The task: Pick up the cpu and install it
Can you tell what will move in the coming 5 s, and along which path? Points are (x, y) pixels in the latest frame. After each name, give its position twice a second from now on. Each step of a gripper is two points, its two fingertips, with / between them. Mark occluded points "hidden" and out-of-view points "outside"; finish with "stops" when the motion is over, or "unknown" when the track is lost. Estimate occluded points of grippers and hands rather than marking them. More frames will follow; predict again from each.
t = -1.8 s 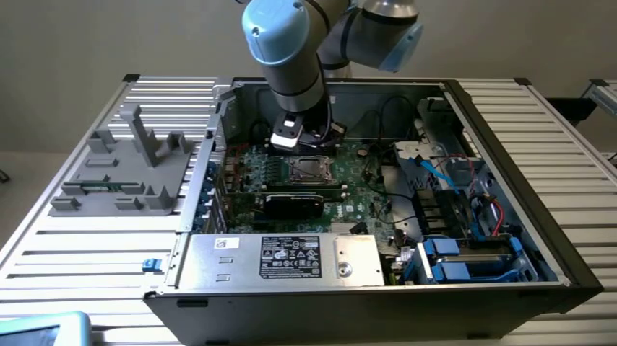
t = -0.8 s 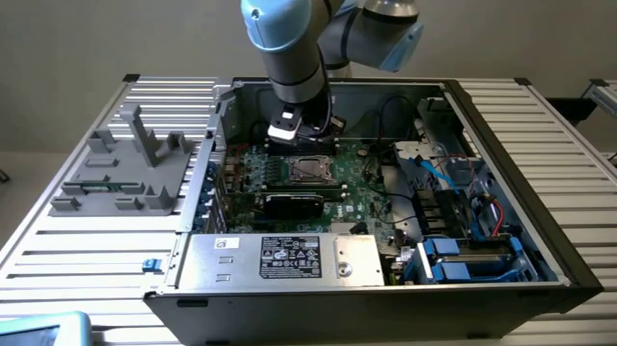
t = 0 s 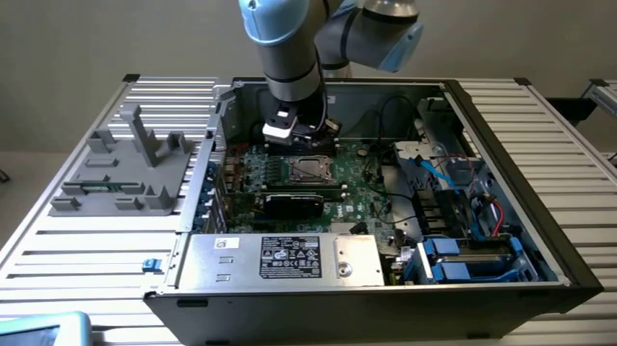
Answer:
gripper: (312, 150)/(312, 150) (310, 149)/(310, 149) (309, 146)/(309, 146) (305, 146)/(305, 147) (301, 147)/(302, 147) (301, 143)/(301, 143) (299, 140)/(300, 140) (299, 140)/(299, 140) (303, 138)/(304, 138) stops

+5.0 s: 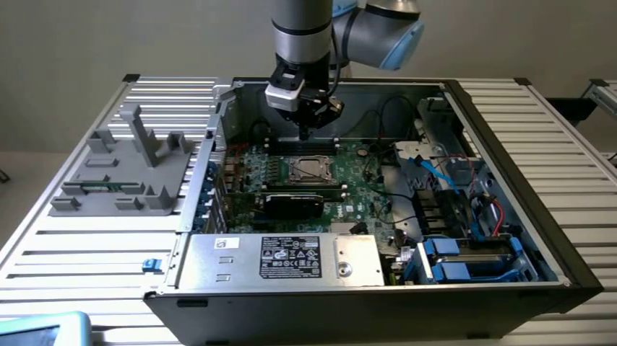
gripper: (305, 138)/(306, 138) (305, 138)/(306, 138) (305, 139)/(306, 139) (305, 142)/(306, 143) (306, 146)/(306, 146) (305, 148)/(305, 148) (302, 150)/(303, 150) (300, 150)/(300, 150) (298, 149)/(299, 150) (297, 149)/(297, 150) (296, 156)/(297, 156)

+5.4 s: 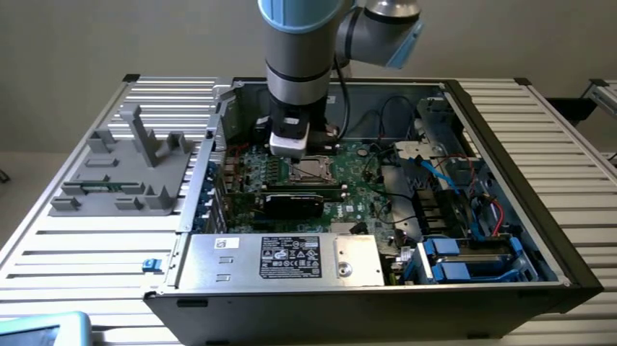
gripper: (296, 159)/(297, 160) (296, 161)/(297, 161) (296, 164)/(297, 164) (294, 166)/(295, 166) (291, 168)/(292, 168) (291, 167)/(292, 168) (291, 167)/(292, 167) (291, 167)/(292, 167) (290, 170)/(291, 171) (287, 173)/(287, 173) (286, 174)/(287, 174)

